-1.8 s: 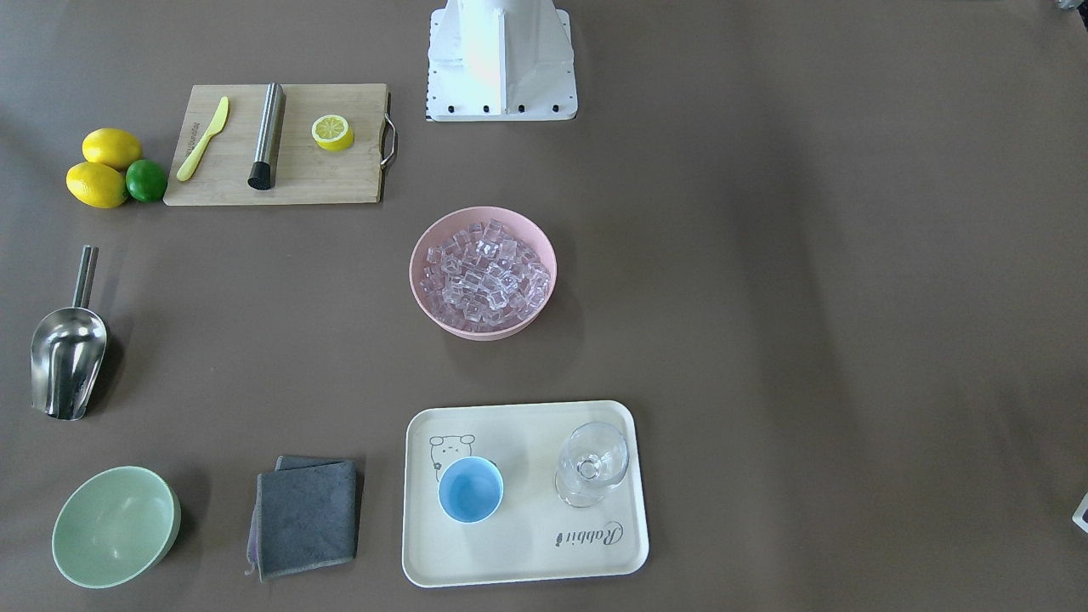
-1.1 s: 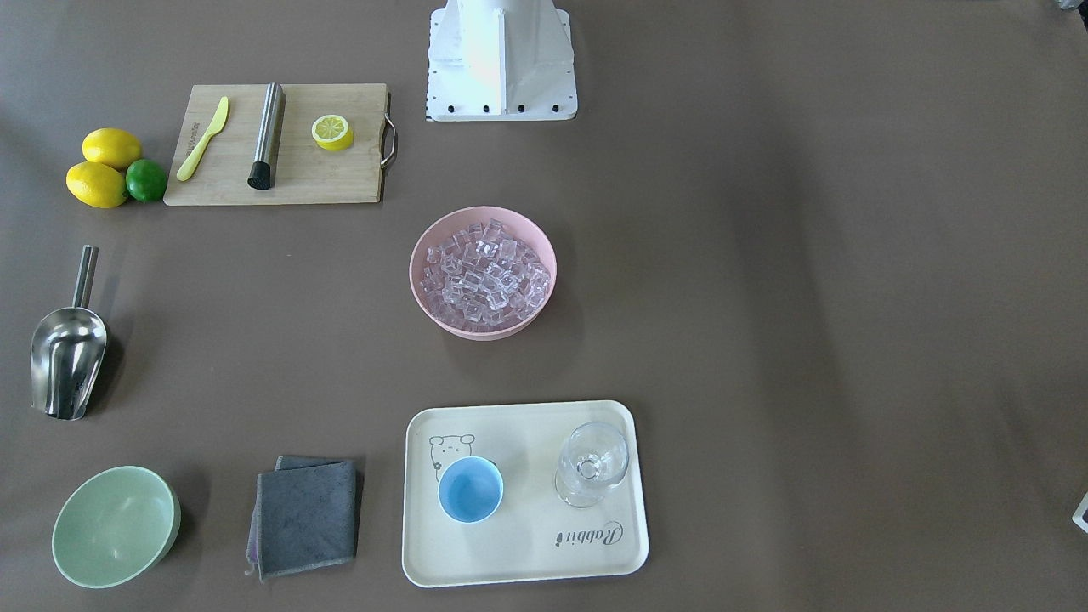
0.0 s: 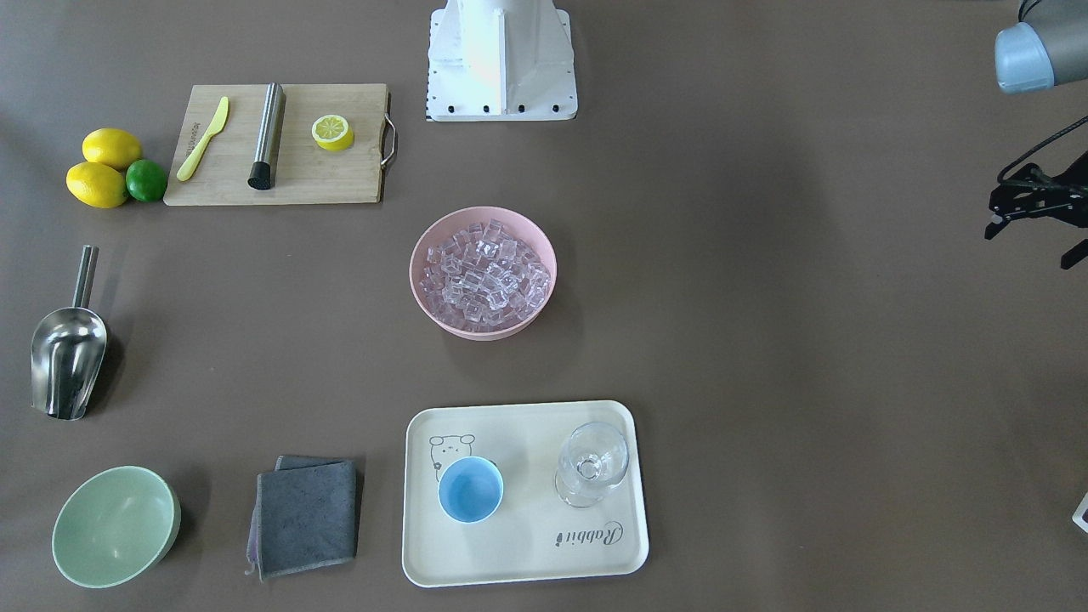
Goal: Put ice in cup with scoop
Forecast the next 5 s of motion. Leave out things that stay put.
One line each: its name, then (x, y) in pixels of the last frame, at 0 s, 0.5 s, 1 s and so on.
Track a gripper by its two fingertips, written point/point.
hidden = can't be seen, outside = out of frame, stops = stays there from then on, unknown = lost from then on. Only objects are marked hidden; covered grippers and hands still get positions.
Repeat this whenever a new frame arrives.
metal scoop: (70, 347) (70, 347) (70, 347) (70, 347) (70, 347) (70, 347) (70, 347) (70, 347) (70, 347) (75, 343) (91, 331)
robot's left gripper: (1055, 252)/(985, 229) (925, 271)/(869, 235) (805, 278)/(763, 234) (719, 283)/(690, 238) (683, 298)/(660, 252) (651, 302)/(632, 257) (610, 290)/(596, 245) (584, 290)/(571, 245) (574, 300)/(561, 255) (582, 316)/(567, 271) (589, 323)/(572, 278)
robot's right gripper: outside outside outside outside (29, 249)/outside (62, 269)/outside (91, 271)/(30, 274) (104, 270)/(48, 273) (116, 268)/(67, 271) (105, 268)/(79, 270) (104, 266)/(90, 268)

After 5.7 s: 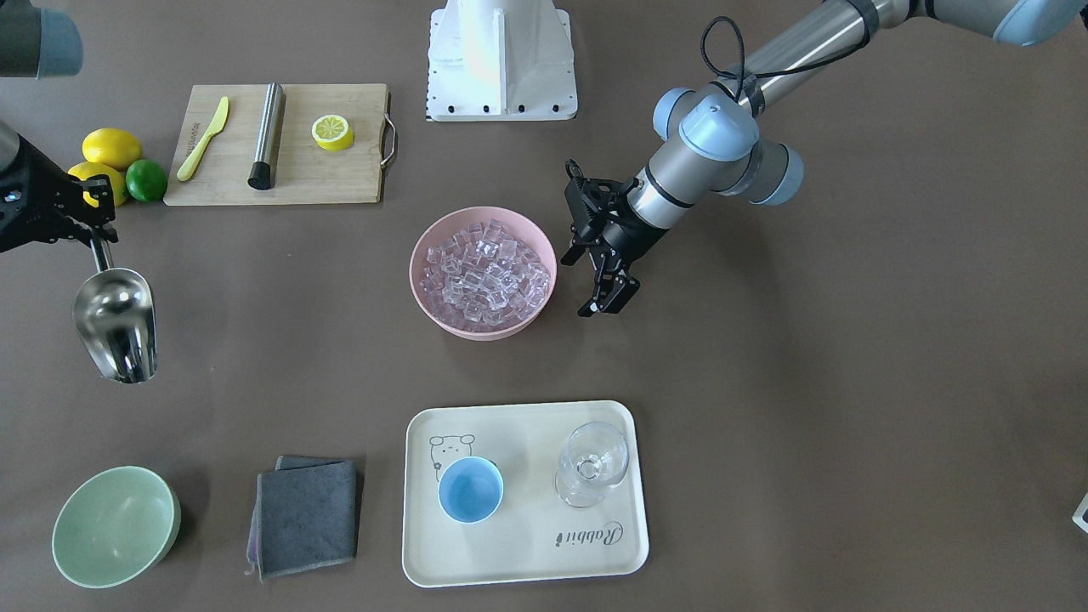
metal scoop: (114, 313) (141, 295) (169, 277) (223, 265) (283, 255) (338, 247) (354, 252) (365, 247) (377, 244) (400, 247) (420, 252)
robot's right gripper: (115, 239)/(101, 245) (105, 224)/(91, 233) (79, 232)/(65, 244) (130, 232)/(120, 246) (196, 229)/(189, 243) (234, 221)/(229, 234) (255, 222)/(251, 235) (267, 208)/(262, 222) (279, 209)/(275, 223) (311, 217)/(308, 231) (328, 219)/(325, 233)

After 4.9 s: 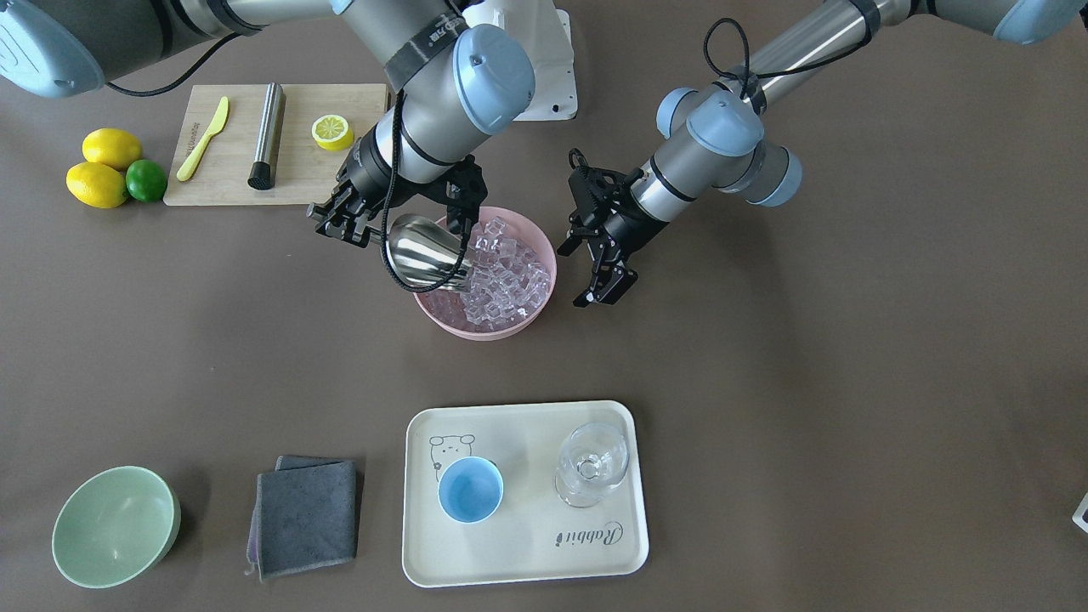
metal scoop: (418, 250) (427, 258) (435, 267) (439, 268) (441, 267) (447, 259) (454, 247) (462, 235) (429, 261) (393, 289) (351, 322)
clear ice cubes: (483, 277) (487, 279) (492, 280) (494, 276) (496, 271) (499, 260) (504, 248) (508, 235) (473, 270) (436, 307) (391, 350)
robot's right gripper: (326, 217)/(324, 231) (331, 230)/(329, 244) (345, 244)/(344, 257) (351, 256)/(350, 269) (346, 263)/(346, 276) (359, 262)/(360, 275) (366, 249)/(366, 261) (372, 243)/(372, 255) (350, 249)/(349, 262) (325, 256)/(322, 269) (274, 275)/(262, 286)

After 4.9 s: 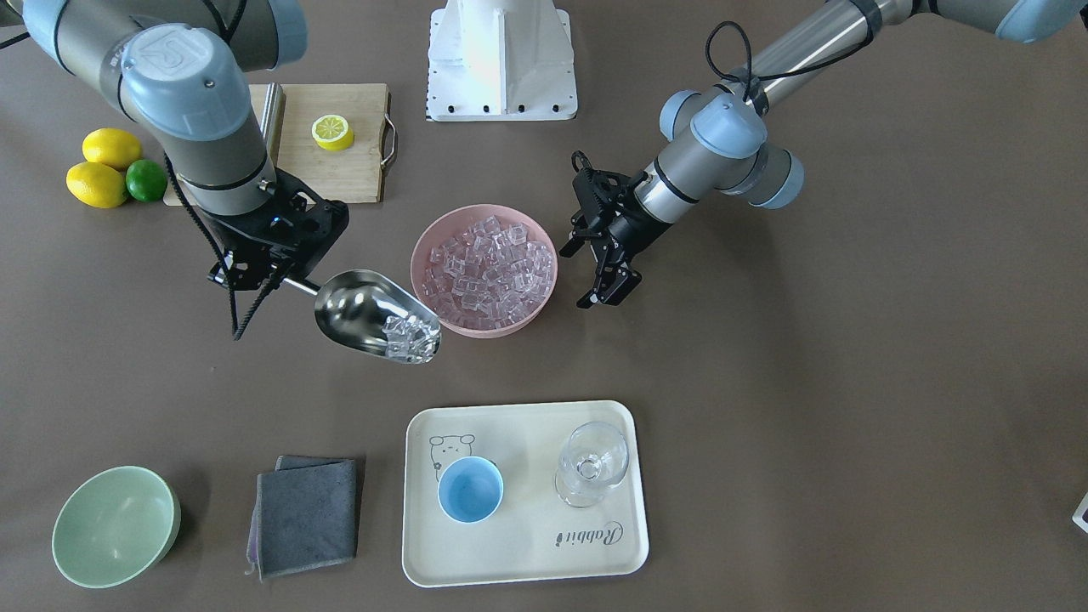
metal scoop: (365, 311) (300, 364) (317, 404) (342, 442) (359, 458) (366, 447) (372, 435) stops
clear ice cubes: (406, 337) (334, 401) (350, 439) (375, 474) (391, 487) (399, 474) (406, 461) (415, 462) (424, 468) (441, 477) (461, 485)
robot's left gripper: (582, 311)/(565, 266) (579, 310)/(562, 265) (586, 311)/(567, 265) (633, 285)/(607, 240) (751, 313)/(705, 270) (849, 304)/(793, 262) (961, 268)/(902, 236) (1073, 224)/(1015, 215) outside outside outside
robot's right gripper: (287, 271)/(278, 283) (243, 292)/(228, 302) (260, 337)/(244, 347) (277, 372)/(261, 384) (277, 371)/(262, 384) (281, 368)/(268, 382) (275, 363)/(263, 378) (278, 367)/(266, 382) (282, 370)/(271, 386) (283, 371)/(271, 387) (277, 362)/(266, 377)

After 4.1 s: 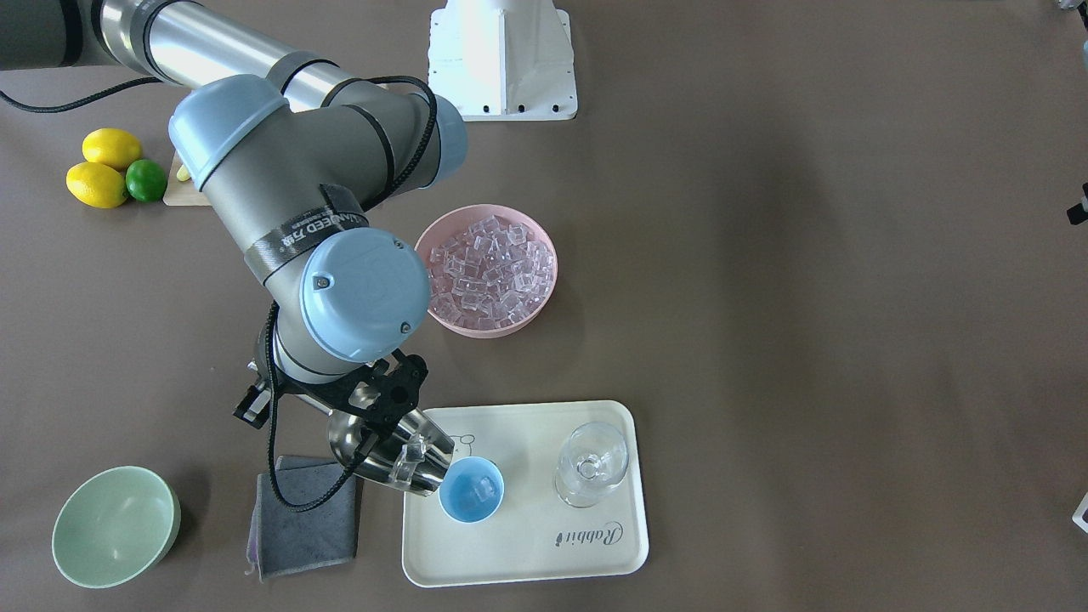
metal scoop: (381, 440) (381, 437) (381, 433) (341, 421) (202, 387) (63, 353) (33, 339) (65, 342) (74, 345) (80, 346) (85, 346)
clear ice cubes: (425, 469) (444, 478) (464, 487) (478, 493) stops
robot's right gripper: (281, 370)/(270, 386) (284, 371)/(272, 387) (272, 355)/(261, 371) (145, 280)/(127, 291) (30, 245)/(9, 248) (38, 258)/(21, 257) (95, 257)/(80, 256) (103, 258)/(88, 258) (108, 259)/(93, 259) (111, 260)/(95, 260) (129, 255)/(75, 258)

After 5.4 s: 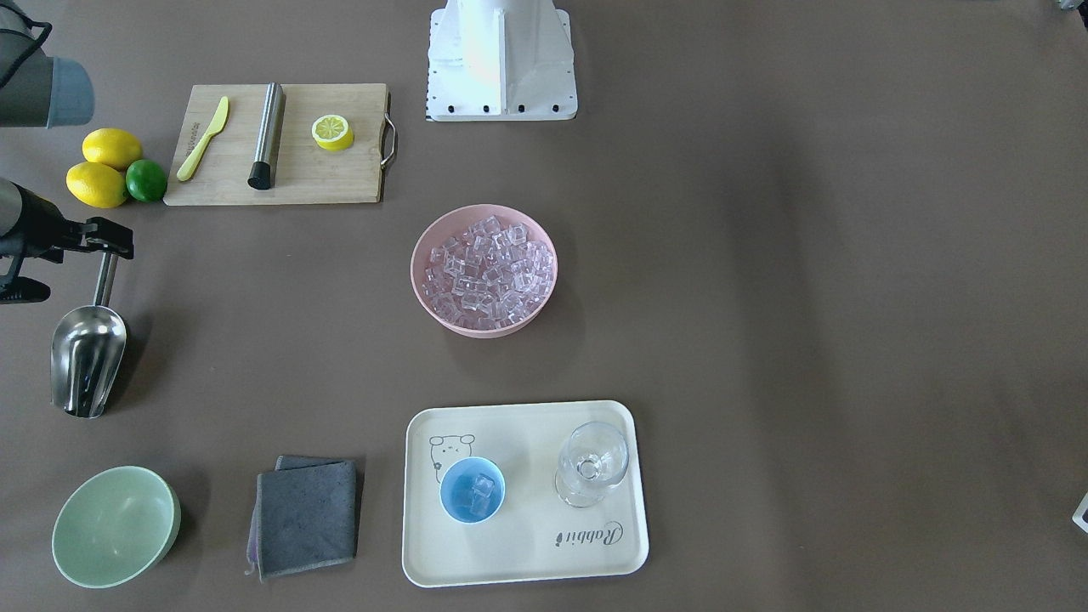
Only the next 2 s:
robot's right gripper: (62, 261)/outside outside outside outside outside

